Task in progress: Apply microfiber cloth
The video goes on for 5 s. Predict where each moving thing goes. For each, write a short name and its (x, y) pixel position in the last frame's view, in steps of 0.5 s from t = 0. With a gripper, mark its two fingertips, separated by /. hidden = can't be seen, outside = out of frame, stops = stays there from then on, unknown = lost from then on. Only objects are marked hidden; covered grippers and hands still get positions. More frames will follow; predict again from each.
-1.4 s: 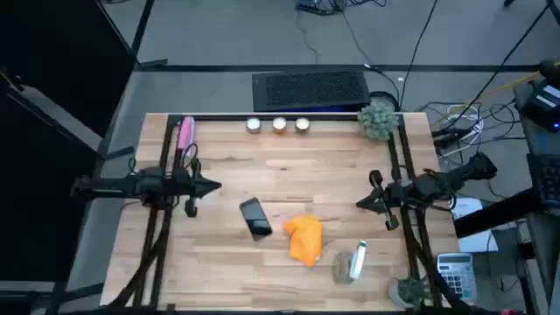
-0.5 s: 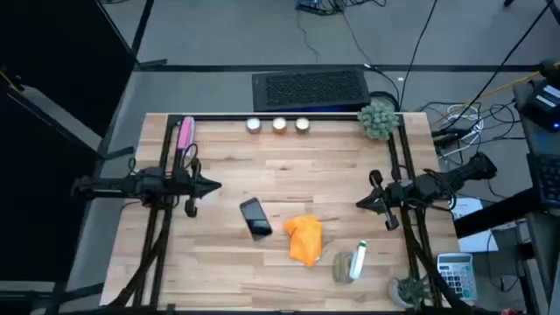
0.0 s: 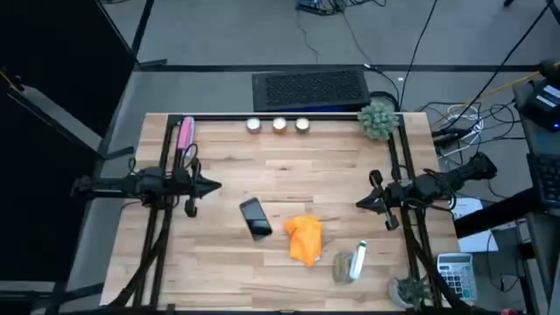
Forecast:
left gripper: (221, 186)/(221, 184) (220, 183)/(220, 181) (218, 180)/(218, 178) (219, 184)/(219, 183) (215, 194)/(215, 192) (218, 201)/(218, 199) (226, 206)/(226, 204) (235, 211)/(235, 208) (242, 221)/(242, 218) (248, 224)/(248, 220) (252, 220)/(252, 214)
right gripper: (356, 204)/(356, 206) (356, 204)/(356, 206) (356, 204)/(356, 206) (356, 204)/(356, 206) (358, 197)/(358, 198) (344, 191)/(344, 192) (319, 189)/(319, 191) (293, 187)/(293, 189) (275, 207)/(275, 208) (263, 214)/(264, 216) (259, 217)/(260, 219)

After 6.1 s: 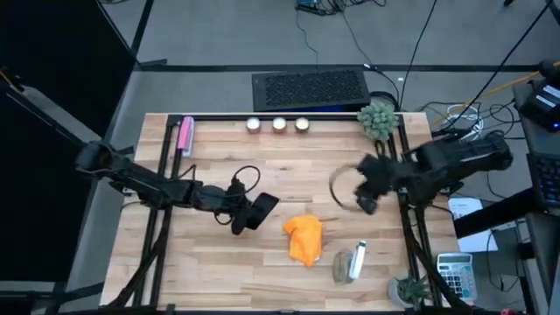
black smartphone: (260, 211) (264, 210) (272, 222) (279, 227) (286, 229) (291, 227) (296, 223) (293, 214) (280, 211) (270, 212) (269, 213)
orange microfiber cloth: (304, 239) (304, 239) (304, 239) (304, 238) (302, 236) (296, 233) (291, 231) stops
clear spray bottle: (348, 264) (348, 264) (347, 263) (324, 256) (308, 252) (301, 254) (299, 255) (311, 250) stops
left gripper: (262, 215)/(261, 210) (265, 214)/(264, 209) (271, 225)/(271, 220) (278, 229)/(278, 223) (285, 231)/(284, 226) (289, 230)/(288, 225) (293, 228)/(293, 223) (292, 218)/(290, 213) (279, 215)/(278, 210) (273, 214)/(272, 210) (272, 214)/(270, 210)
right gripper: (354, 191)/(355, 193) (374, 234)/(376, 254) (349, 265)/(348, 280) (334, 259)/(329, 273) (321, 253)/(314, 268) (312, 250)/(306, 266) (312, 247)/(306, 266) (341, 247)/(338, 268) (352, 242)/(348, 258) (345, 238)/(340, 253) (338, 239)/(331, 254)

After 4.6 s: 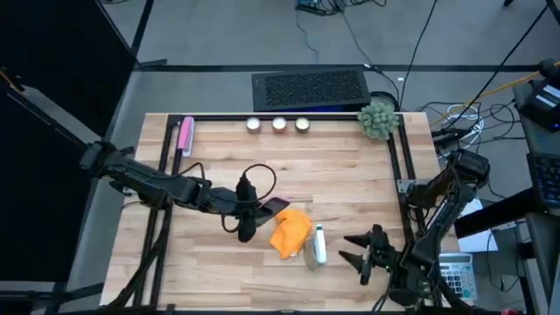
black smartphone: (269, 213) (270, 213) (270, 213) (278, 213) (286, 213) (292, 215) stops
clear spray bottle: (315, 249) (315, 249) (315, 249) (315, 253) (315, 257) (315, 260) (318, 261) (321, 256) (321, 244) (320, 230) (320, 223)
left gripper: (272, 214)/(270, 210) (272, 214)/(270, 210) (272, 214)/(270, 210) (281, 215)/(279, 211) (289, 216)/(287, 211) (296, 217)/(294, 213) stops
right gripper: (344, 237)/(339, 252) (337, 239)/(329, 255) (337, 248)/(334, 271) (330, 241)/(329, 267) (322, 235)/(323, 263) (317, 230)/(319, 260) (320, 234)/(322, 263) (318, 240)/(318, 268) (321, 231)/(315, 257) (326, 217)/(313, 241) (329, 208)/(314, 231)

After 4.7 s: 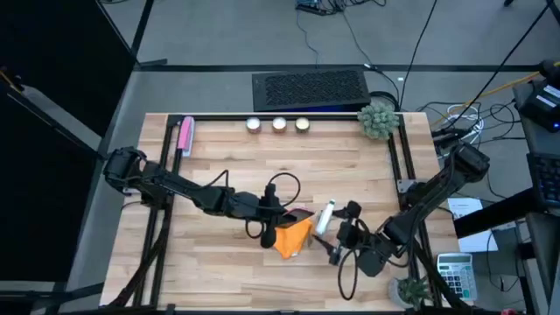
black smartphone: (292, 219) (292, 219) (292, 219) (292, 219) (292, 219) (293, 218) (296, 215) (302, 211) (313, 203) (325, 194) (332, 189)
clear spray bottle: (319, 225) (321, 222) (324, 220) stops
left gripper: (296, 220)/(295, 217) (296, 220)/(295, 217) (296, 220)/(295, 217) (296, 221)/(295, 218) (296, 221)/(295, 217) (297, 220)/(296, 216) (300, 217)/(299, 213) (306, 214)/(304, 209) (316, 205)/(315, 201) (326, 197)/(325, 192) (332, 192)/(331, 187)
right gripper: (327, 212)/(312, 235) (330, 206)/(315, 227) (333, 202)/(318, 222) (341, 202)/(329, 222) (344, 200)/(335, 221) (340, 195)/(332, 219) (335, 193)/(329, 218) (330, 191)/(325, 218) (330, 194)/(324, 220) (331, 196)/(323, 223) (330, 200)/(323, 224)

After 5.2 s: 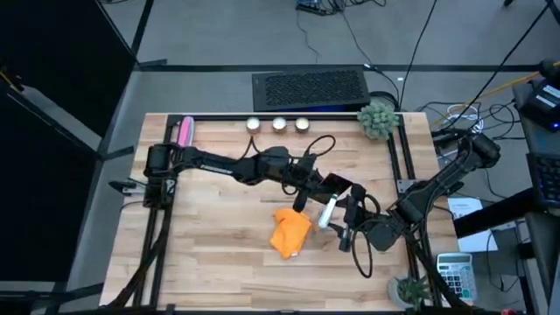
black smartphone: (332, 189) (331, 188) (327, 179) (315, 177) (292, 176) (262, 191) (262, 207) (262, 222) (264, 228) (269, 228) (272, 228)
orange microfiber cloth: (291, 233) (291, 233) (291, 233) (291, 233) (291, 233) (290, 233) (289, 232) (288, 231) (286, 228) (283, 225) (280, 221)
clear spray bottle: (323, 217) (324, 215) (331, 217) (335, 221) (333, 221) (334, 219) (336, 207) (338, 195) (339, 190) stops
left gripper: (332, 192)/(331, 187) (331, 192)/(330, 186) (328, 184)/(327, 179) (317, 181)/(316, 176) (295, 178)/(293, 174) (264, 194)/(263, 190) (264, 210)/(263, 205) (264, 226)/(263, 221) (267, 232)/(266, 227) (271, 231)/(271, 226) (275, 231)/(275, 226)
right gripper: (330, 202)/(324, 222) (329, 200)/(322, 220) (329, 195)/(326, 221) (345, 209)/(339, 235) (352, 228)/(347, 250) (323, 261)/(320, 285) (308, 247)/(306, 263) (293, 232)/(292, 242) (287, 226)/(286, 233) stops

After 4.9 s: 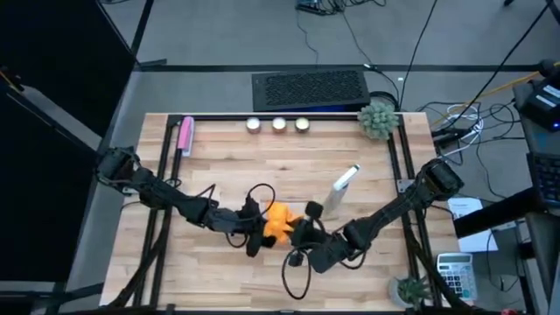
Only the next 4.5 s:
black smartphone: (272, 228) (272, 228) (274, 225) (275, 224) (275, 223) (273, 225) (272, 225) (274, 224) (276, 223) (279, 218)
orange microfiber cloth: (280, 222) (279, 218) (286, 215) (287, 211) (289, 216) (285, 221) (279, 217) (276, 212) (290, 220) (294, 223)
right gripper: (287, 223)/(285, 229) (287, 219)/(285, 227) (294, 214)/(292, 222) (294, 210)/(291, 219) (297, 214)/(295, 223) (293, 221)/(291, 229) (287, 219)/(285, 227) (283, 214)/(281, 222) (298, 222)/(295, 230) (302, 225)/(298, 233)

